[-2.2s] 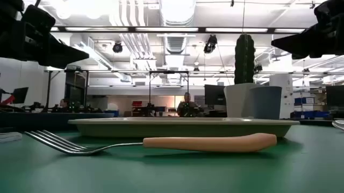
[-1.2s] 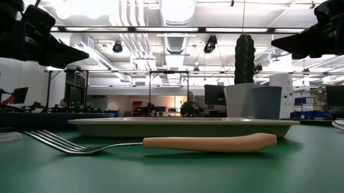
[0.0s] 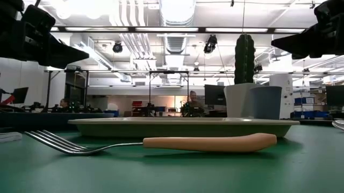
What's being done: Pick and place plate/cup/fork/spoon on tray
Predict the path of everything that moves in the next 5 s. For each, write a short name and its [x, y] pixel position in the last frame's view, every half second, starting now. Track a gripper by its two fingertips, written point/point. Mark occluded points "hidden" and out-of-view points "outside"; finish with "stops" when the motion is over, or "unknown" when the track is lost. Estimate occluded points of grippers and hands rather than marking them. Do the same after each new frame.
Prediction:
dark blue plate: [55, 120] [55, 120] [55, 120] [55, 120] [55, 120] [55, 120] [55, 120] [55, 120] [64, 109] [107, 79] [154, 89]
robot's left gripper: [87, 59]/[87, 59] [87, 56]/[87, 56] [88, 16]/[88, 16] outside [131, 25]/[131, 25] [69, 84]/[69, 84] [65, 90]/[67, 89] [57, 113]/[61, 115] [63, 111]/[63, 111] [115, 61]/[115, 61] [153, 70]/[153, 70]
robot's right gripper: [275, 42]/[274, 42] [275, 40]/[275, 40] [276, 29]/[275, 30] outside outside outside outside outside outside outside outside

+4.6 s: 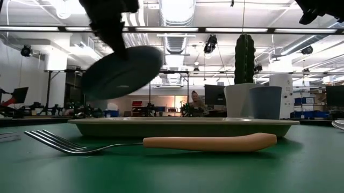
dark blue plate: [122, 72] [162, 93] [164, 101] [165, 110] [165, 114] stops
robot's left gripper: [127, 56]/[127, 56] [152, 78]/[152, 78] [156, 81]/[156, 81] [155, 83]/[153, 79] [142, 118]/[143, 119] [148, 94]/[148, 94] [149, 40]/[149, 38] [139, 39]/[139, 38] [128, 45]/[128, 44] [123, 36]/[123, 35] [122, 36]/[123, 36]
robot's right gripper: outside outside outside outside outside outside outside outside outside [269, 28]/[269, 29] [267, 41]/[267, 42]

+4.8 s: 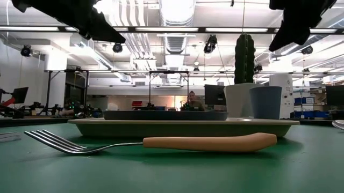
blue cup: [266, 104] [266, 104] [266, 104] [266, 104] [266, 104] [265, 104] [243, 90] [209, 67] [185, 76] [172, 93] [160, 105]
robot's left gripper: [121, 39]/[122, 39] [122, 36]/[122, 35] [124, 29]/[125, 29] [126, 25]/[126, 25] [126, 26]/[126, 26] [126, 26]/[126, 26] [126, 26]/[126, 26] [126, 16]/[127, 16] [119, 11]/[120, 11] stops
robot's right gripper: [269, 38]/[269, 39] [265, 41]/[265, 42] [260, 49]/[260, 51] [254, 66]/[255, 66] [252, 80]/[252, 80] [251, 92]/[251, 92] [249, 74]/[249, 74] [207, 45]/[207, 45] [178, 57]/[178, 57] [162, 81]/[162, 81] [155, 86]/[155, 86]

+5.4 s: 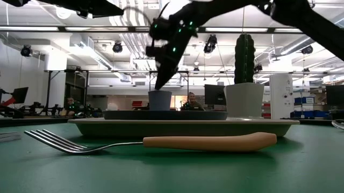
blue cup: [160, 105] [160, 105] [158, 105] [156, 105] [154, 105] stops
spoon with orange handle: [340, 125] [340, 125] [340, 125] [340, 125] [340, 125] [340, 125] [340, 125] [340, 125] [340, 125] [338, 122] [333, 114]
robot's right gripper: [156, 76]/[157, 76] [178, 83]/[178, 83] [170, 96]/[170, 96] [163, 91]/[163, 91] [159, 86]/[159, 86] [175, 79]/[175, 79] [223, 61]/[223, 61] [331, 115]/[331, 115] outside outside outside

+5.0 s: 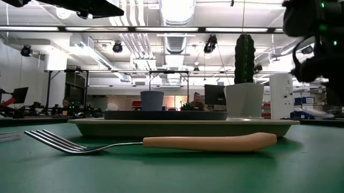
spoon with orange handle: [333, 114] [311, 72] [243, 62] [213, 89] hidden hidden hidden hidden hidden hidden hidden
robot's right gripper: outside [298, 67]/[299, 68] [231, 55]/[231, 56] [192, 81]/[192, 81] [186, 104]/[185, 104] [191, 112]/[191, 112] [189, 113]/[189, 112] [194, 102]/[193, 101] [184, 87]/[184, 86] [199, 109]/[199, 109] [201, 115]/[201, 115]

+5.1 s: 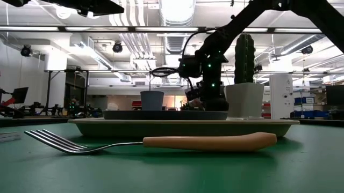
fork with peach handle: [152, 143] [152, 143] [152, 143] [152, 143] [152, 143] [152, 143] [152, 143] [153, 142] [156, 141] [159, 130] [168, 86]
robot's left gripper: [120, 10]/[120, 10] [120, 10]/[120, 10] [120, 10]/[121, 10] [121, 6]/[121, 5] [121, 5]/[122, 5] [121, 3]/[122, 2] stops
robot's right gripper: [203, 116]/[203, 116] [201, 109]/[201, 109] [192, 70]/[192, 70] [188, 13]/[188, 14] outside [162, 21]/[162, 24] [166, 41]/[167, 54] [155, 74]/[158, 84] [147, 91]/[149, 98] [149, 93]/[149, 95] [174, 26]/[173, 29]

